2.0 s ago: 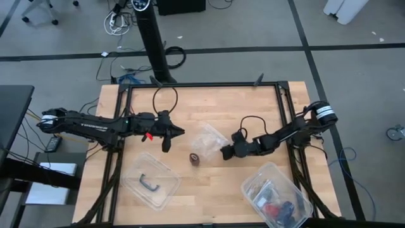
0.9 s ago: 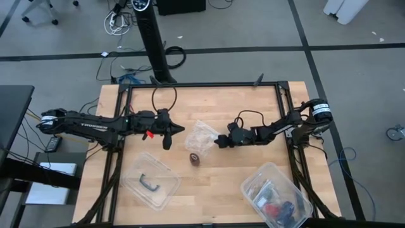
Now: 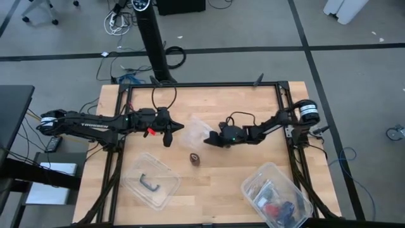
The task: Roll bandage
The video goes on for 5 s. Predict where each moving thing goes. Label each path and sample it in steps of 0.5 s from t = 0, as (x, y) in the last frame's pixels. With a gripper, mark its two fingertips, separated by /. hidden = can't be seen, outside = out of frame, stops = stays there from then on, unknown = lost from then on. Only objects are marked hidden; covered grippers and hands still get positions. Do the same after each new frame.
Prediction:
robot's left gripper: (184, 127)/(184, 127) (183, 127)/(183, 128) (179, 124)/(179, 124) (185, 121)/(187, 123) (187, 117)/(189, 120) (188, 119)/(188, 119) (188, 116)/(188, 116) (186, 121)/(186, 121) (186, 121)/(186, 121) (189, 119)/(189, 119) (186, 122)/(186, 123)
robot's right gripper: (205, 142)/(209, 143) (199, 137)/(199, 137) (208, 134)/(209, 131) (206, 139)/(208, 135) (206, 141)/(207, 137) (206, 141)/(207, 137) (205, 132)/(207, 128) (203, 132)/(205, 128) (198, 132)/(200, 129) (198, 130)/(198, 130) (210, 127)/(210, 127)

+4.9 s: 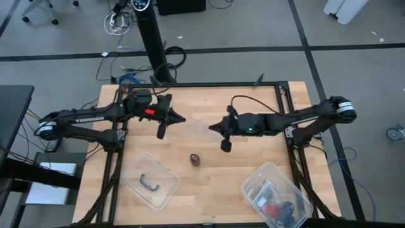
robot's left gripper: (185, 120)/(185, 120) (190, 120)/(190, 126) (192, 122)/(192, 126) (193, 124)/(193, 124) (194, 120)/(194, 120) (188, 120)/(188, 120) (188, 119)/(188, 119) (189, 119)/(189, 119) (193, 123)/(193, 123) stops
robot's right gripper: (209, 128)/(209, 128) (207, 129)/(207, 129) (207, 129)/(207, 129) (209, 127)/(209, 126) (227, 136)/(230, 129) (226, 137)/(228, 130) (222, 134)/(223, 129) (221, 128)/(221, 128) (211, 128)/(211, 128) (215, 129)/(215, 129) (216, 133)/(216, 133)

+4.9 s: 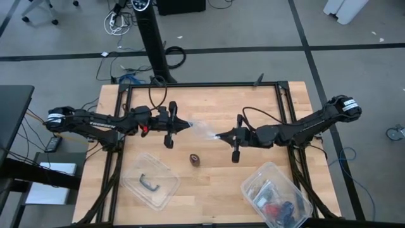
robot's left gripper: (192, 125)/(192, 125) (193, 128)/(193, 128) (194, 129)/(194, 129) (195, 130)/(195, 130) (194, 134)/(194, 134) (191, 131)/(191, 131) stops
robot's right gripper: (216, 136)/(216, 136) (210, 131)/(210, 131) (206, 135)/(206, 135) (204, 133)/(204, 133) (211, 137)/(211, 137) (217, 143)/(220, 134) (220, 144)/(222, 133) (219, 133)/(219, 132) (213, 134)/(213, 134) (215, 136)/(215, 136) (230, 136)/(231, 129)

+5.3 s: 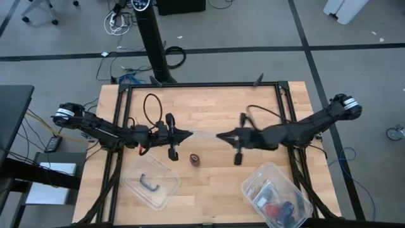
clear plastic bag: (206, 136) (202, 136) (195, 136) (194, 137) (194, 137) (196, 137) (205, 135) (206, 125) (205, 120) stops
robot's left gripper: (193, 133)/(193, 133) (193, 134)/(193, 134) (193, 134)/(193, 134) (193, 135)/(193, 135) (193, 136)/(193, 136) (193, 137)/(193, 137) (193, 133)/(193, 133) (193, 121)/(193, 121) (193, 117)/(193, 117) stops
robot's right gripper: (218, 135)/(218, 135) (202, 133)/(202, 133) (202, 137)/(202, 136) (198, 142)/(199, 133) (196, 141)/(196, 141) (194, 142)/(196, 132) (205, 144)/(208, 130) (207, 160)/(210, 148) (199, 162)/(202, 151) (197, 166)/(200, 154) (194, 165)/(198, 154)

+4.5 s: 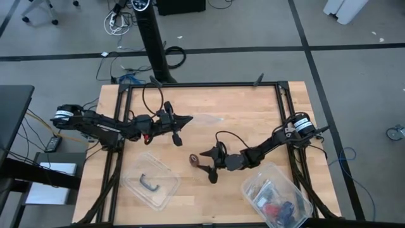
clear plastic bag: (205, 120) (205, 120) (206, 120) (206, 121) (207, 124) (206, 126) (204, 128) (200, 130) (195, 131) (192, 134) (200, 136)
brown rolled bandage: (195, 160) (195, 160) (195, 160) (198, 155) (208, 135) (207, 125) (207, 128) (204, 129) (204, 130) (204, 136) (206, 135)
robot's left gripper: (193, 117)/(193, 117) (193, 117)/(193, 117) (193, 118)/(193, 118) (193, 119)/(193, 119) (194, 121)/(194, 121) (194, 123)/(194, 123) (194, 122)/(194, 122) (194, 123)/(194, 123) (194, 125)/(194, 125) (194, 128)/(194, 128) (201, 131)/(201, 131)
robot's right gripper: (197, 166)/(200, 154) (194, 165)/(198, 154) (191, 166)/(195, 155) (195, 161)/(195, 159) (210, 133)/(210, 131) (205, 126)/(206, 124) (207, 130)/(208, 128) (203, 129)/(203, 127) (203, 129)/(203, 127) (204, 137)/(204, 135) (205, 136)/(206, 134)

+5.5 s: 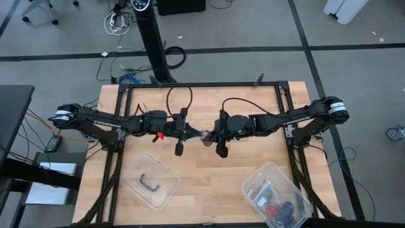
clear plastic bag: (204, 139) (202, 142) (201, 143) (200, 145) (191, 147) (189, 147) (188, 147) (188, 147) (190, 147) (200, 145) (203, 146)
brown rolled bandage: (207, 138) (206, 144) (204, 144) (204, 145) (208, 145) (210, 146) (211, 146) (211, 147) hidden (213, 148) (214, 148)
robot's left gripper: (202, 134)/(202, 134) (203, 136)/(203, 136) (203, 142)/(203, 142) (203, 142)/(203, 142) (193, 143)/(193, 143) (190, 144)/(190, 144) (189, 143)/(189, 143) (184, 141)/(184, 141) (184, 140)/(184, 140) (188, 145)/(188, 145) (191, 152)/(191, 152)
robot's right gripper: (205, 139)/(205, 137) (204, 143)/(204, 141) (200, 142)/(200, 141) (198, 146)/(199, 139) (205, 147)/(205, 146) (219, 138)/(219, 137) (214, 140)/(216, 132) (199, 149)/(200, 141) (196, 148)/(197, 144) (209, 144)/(209, 143) (215, 143)/(215, 142)

